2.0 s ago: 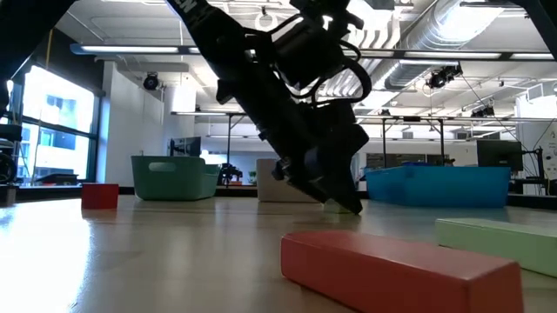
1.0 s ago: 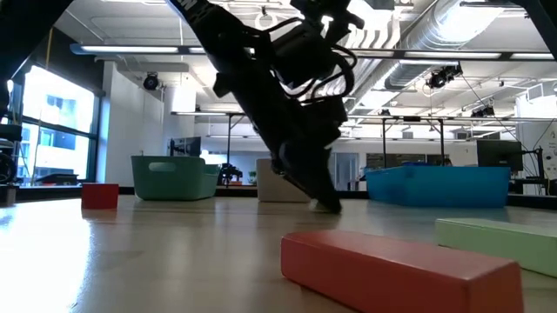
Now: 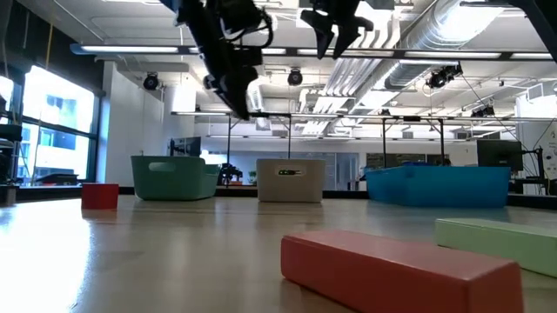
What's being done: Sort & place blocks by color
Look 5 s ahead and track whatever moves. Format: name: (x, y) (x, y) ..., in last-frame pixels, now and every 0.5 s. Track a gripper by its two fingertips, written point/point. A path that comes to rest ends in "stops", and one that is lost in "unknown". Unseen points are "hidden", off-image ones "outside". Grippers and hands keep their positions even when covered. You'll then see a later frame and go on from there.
small light green block: (238, 114) (200, 130) hidden hidden hidden hidden hidden hidden hidden hidden hidden
robot's left gripper: (244, 116)/(247, 117) (201, 132)/(206, 133) (185, 158)/(192, 159) (186, 171)/(194, 172) (188, 169)/(201, 170) (199, 143)/(210, 141) (194, 104)/(204, 95) (150, 85)/(156, 73) (130, 74)/(136, 59) (124, 72)/(130, 55) (124, 72)/(130, 55)
robot's right gripper: (321, 59)/(334, 59) (321, 65)/(332, 67) (313, 60)/(324, 67) (321, 54)/(331, 64) (314, 23)/(327, 39) outside/(332, 9) outside outside outside outside outside

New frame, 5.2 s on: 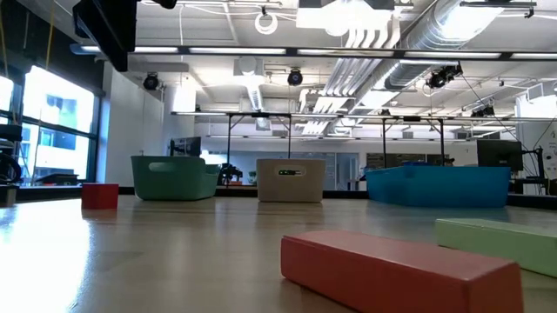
long red block: (400, 275) (400, 275) (400, 275) (400, 275) (411, 273) (437, 268) (464, 263) (380, 204) (295, 145) (276, 122) (280, 129)
robot's left gripper: (124, 72)/(131, 55) (124, 72)/(131, 54) (128, 72)/(136, 55) (132, 73)/(142, 57) (135, 72)/(145, 56) (138, 72)/(148, 56) (140, 72)/(147, 56) (139, 73)/(146, 59) (131, 97)/(138, 90) (140, 112)/(150, 110) (156, 117)/(169, 115)
robot's right gripper: outside outside/(320, 50) (324, 125)/(385, 180) (343, 237)/(401, 258) (382, 309)/(439, 300) (407, 308)/(441, 297) (411, 300)/(431, 294) (333, 200)/(353, 205) (268, 138)/(283, 145) (261, 119)/(270, 123) (282, 128)/(288, 130)

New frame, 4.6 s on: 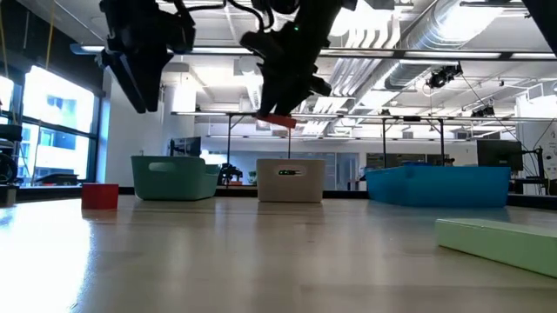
long red block: (276, 119) (281, 132) (286, 144) hidden hidden hidden hidden hidden hidden hidden hidden
red cube: (100, 196) (100, 196) (100, 196) (100, 196) (100, 196) (100, 196) (100, 196) (100, 196) (100, 196) (103, 196) (120, 188)
robot's left gripper: (143, 113)/(153, 112) (160, 117)/(173, 115) (157, 118)/(175, 114) (152, 117)/(174, 112) (113, 137)/(140, 135) (90, 157)/(118, 158) (79, 180)/(108, 181) (87, 192)/(115, 193) (89, 205)/(116, 209) (102, 203)/(126, 207) (113, 203)/(122, 205)
robot's right gripper: (265, 118)/(273, 121) (282, 128)/(289, 130) (279, 144)/(284, 146) (283, 151)/(290, 152) (284, 152)/(292, 153) (283, 151)/(291, 153) (283, 151)/(291, 153) (283, 151)/(291, 153) (281, 150)/(290, 152) (279, 149)/(289, 152) (275, 145)/(284, 151)

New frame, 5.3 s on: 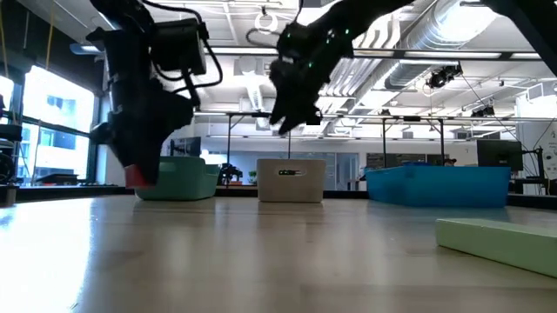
red cube: (139, 176) (178, 124) (216, 73) (248, 31) (251, 24) (255, 20) (258, 23) (261, 27) (268, 32) (290, 42) (326, 64)
robot's left gripper: (141, 187)/(149, 185) (211, 134)/(217, 125) (252, 67)/(253, 52) (259, 37)/(258, 22) (264, 29)/(263, 15) (265, 26)/(263, 12) (265, 27)/(264, 13) (266, 34)/(264, 11) (266, 41)/(264, 13) (262, 48)/(261, 22) (259, 63)/(260, 39)
robot's right gripper: (272, 125)/(280, 134) (268, 55)/(273, 69) (269, 22)/(271, 39) (259, 18)/(261, 31) (251, 13)/(254, 23) (252, 18)/(257, 26) (253, 21)/(256, 24) (255, 23)/(258, 28) (262, 33)/(266, 37) (275, 44)/(280, 47) (320, 65)/(326, 65)

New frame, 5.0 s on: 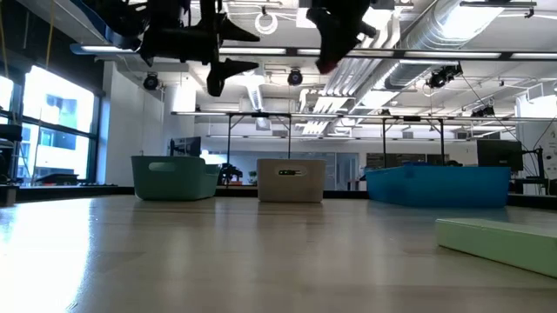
red cube: (326, 64) (383, 82) (419, 134) (410, 156) (406, 160) hidden hidden hidden hidden hidden hidden
robot's left gripper: (259, 63)/(260, 39) (257, 72)/(259, 52) (257, 73)/(259, 54) (251, 82)/(257, 70) (245, 85)/(254, 76) (245, 85)/(254, 77) (233, 96)/(244, 91) (225, 102)/(237, 96) (222, 106)/(233, 99) (230, 100)/(240, 90) (233, 93)/(246, 76)
robot's right gripper: (320, 65)/(326, 65) (378, 84)/(385, 82) (415, 135)/(423, 132) (404, 158)/(412, 157) (399, 161)/(408, 161) (405, 179)/(415, 180) (392, 172)/(409, 176) (369, 146)/(385, 151) (340, 122)/(359, 133) (344, 104)/(371, 118) (385, 74)/(418, 95)

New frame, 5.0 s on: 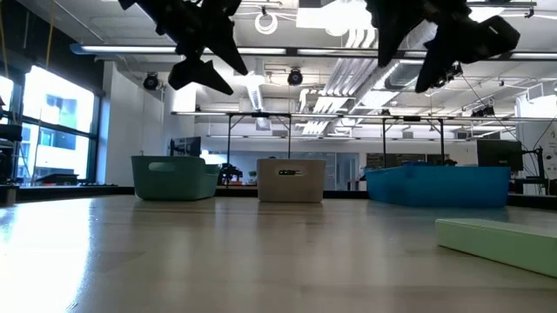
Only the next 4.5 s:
long light green block: (505, 244) (505, 244) (505, 244) (505, 244) (505, 244) (505, 244) (483, 222) (462, 199) (363, 141) (288, 111)
robot's left gripper: (233, 93)/(246, 76) (233, 82)/(246, 59) (223, 86)/(238, 63) (205, 99)/(221, 78) (206, 99)/(222, 79) (206, 99)/(222, 80) (206, 99)/(222, 80) (205, 99)/(221, 79) (212, 99)/(229, 77) (220, 105)/(237, 87)
robot's right gripper: (385, 74)/(418, 95) outside/(353, 3) outside (362, 19)/(401, 66) (430, 121)/(477, 152) (474, 216)/(525, 230) (519, 270)/outside (503, 239)/(518, 240) (358, 134)/(370, 141) (286, 112)/(294, 118)

